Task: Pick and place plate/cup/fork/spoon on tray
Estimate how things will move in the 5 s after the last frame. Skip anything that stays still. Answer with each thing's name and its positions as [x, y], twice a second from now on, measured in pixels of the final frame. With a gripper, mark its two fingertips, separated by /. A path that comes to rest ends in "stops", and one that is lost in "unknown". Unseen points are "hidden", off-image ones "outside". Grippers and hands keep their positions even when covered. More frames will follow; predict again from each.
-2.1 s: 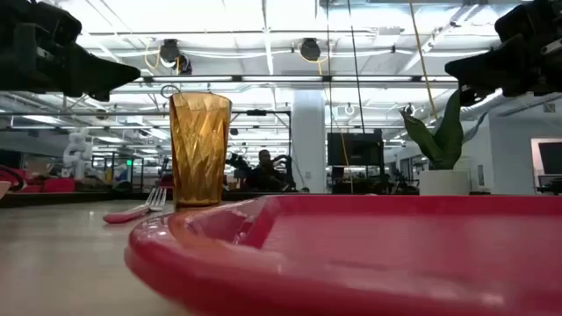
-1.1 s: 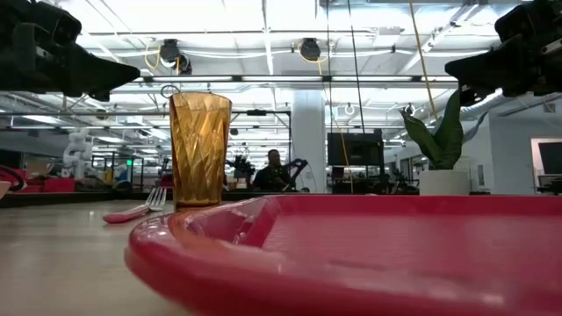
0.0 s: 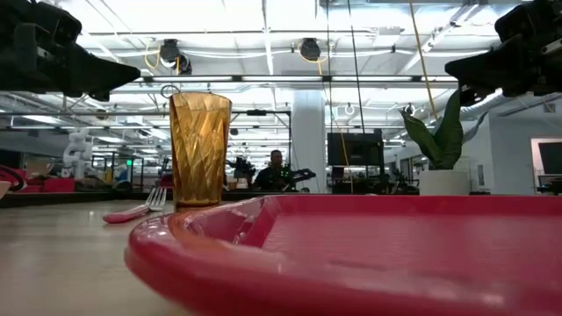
robot's left gripper: [140, 72]/[138, 71] [140, 72]/[138, 71] [140, 72]/[138, 71] [140, 72]/[138, 71] [140, 67]/[138, 65] outside outside outside outside [199, 45]/[193, 41] [210, 89]/[201, 88]

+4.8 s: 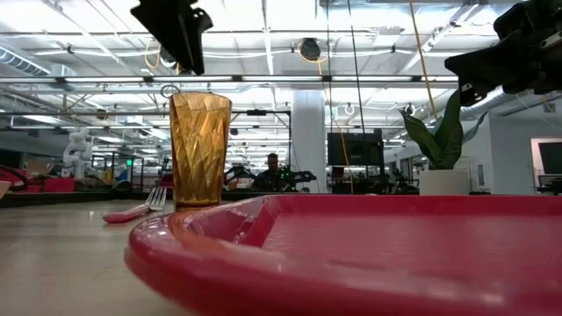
amber faceted cup: [200, 150] [200, 150] [203, 146] [241, 63] hidden hidden [327, 67] [317, 96] [314, 126] [311, 132] [311, 132]
robot's left gripper: [204, 75]/[193, 71] [210, 109]/[202, 111] [203, 103]/[202, 103] outside outside outside outside [304, 42]/[302, 41] [307, 63]/[304, 62] [306, 78]/[302, 76] [311, 47]/[307, 42]
robot's right gripper: [443, 68]/[443, 68] [443, 64]/[443, 64] [443, 62]/[443, 62] [444, 37]/[444, 37] [444, 33]/[444, 33] [444, 32]/[444, 32] [443, 40]/[443, 40] [444, 39]/[444, 39] [444, 39]/[444, 39] [444, 38]/[444, 38] [434, 34]/[434, 34]

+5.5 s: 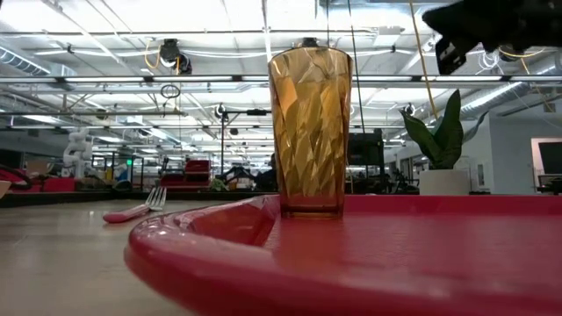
orange plate: [3, 190] [3, 190] [3, 190] [3, 190] [3, 190] [7, 196] [29, 177] [81, 92] [148, 19] [200, 16] [261, 7]
robot's right gripper: [419, 6]/[419, 6] outside outside outside outside outside outside outside outside outside outside

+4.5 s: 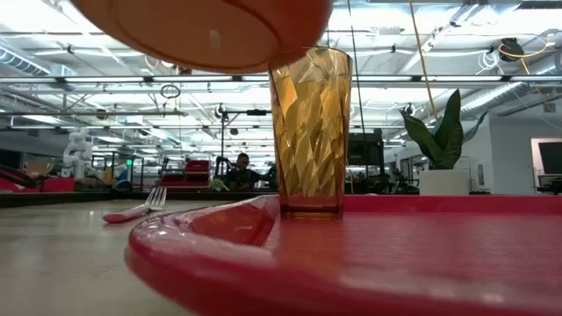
orange plate: [200, 16] [261, 7] [291, 6] [322, 5] [356, 5] [431, 20] [496, 50] [493, 91] [487, 128] [483, 173] [480, 179]

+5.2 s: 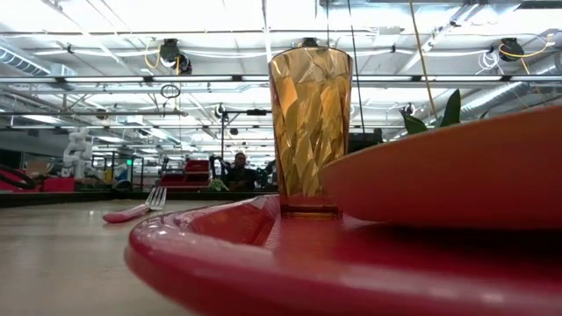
orange plate: [479, 170] [487, 209] stops
fork with pink handle: [136, 209] [136, 209] [136, 209] [136, 209] [136, 209] [136, 209] [136, 209] [136, 209] [136, 209] [126, 209] [124, 209]
robot's left gripper: outside outside [208, 20]/[215, 18] [153, 108]/[167, 120] [123, 147]/[140, 165] [122, 173]/[143, 189] [95, 150]/[120, 160] [129, 181]/[159, 179] [136, 204]/[165, 201] [139, 212]/[150, 211] [144, 211]/[150, 211]

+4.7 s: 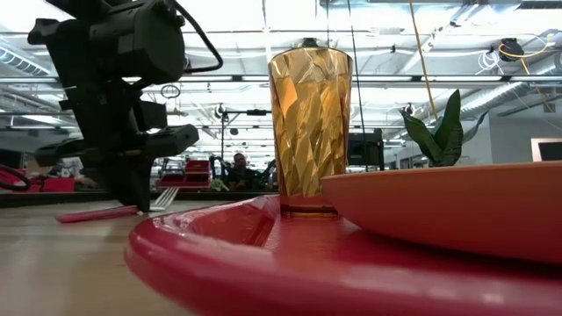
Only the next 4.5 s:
fork with pink handle: [119, 210] [127, 208] [136, 206] [139, 205] [140, 204] [140, 204] [187, 76] hidden hidden hidden
robot's left gripper: [144, 211]/[148, 211] [146, 209]/[150, 209] [161, 183]/[162, 183] [171, 182]/[174, 181] [164, 203]/[181, 202] [176, 203]/[178, 204] [223, 98]/[223, 98] outside outside outside

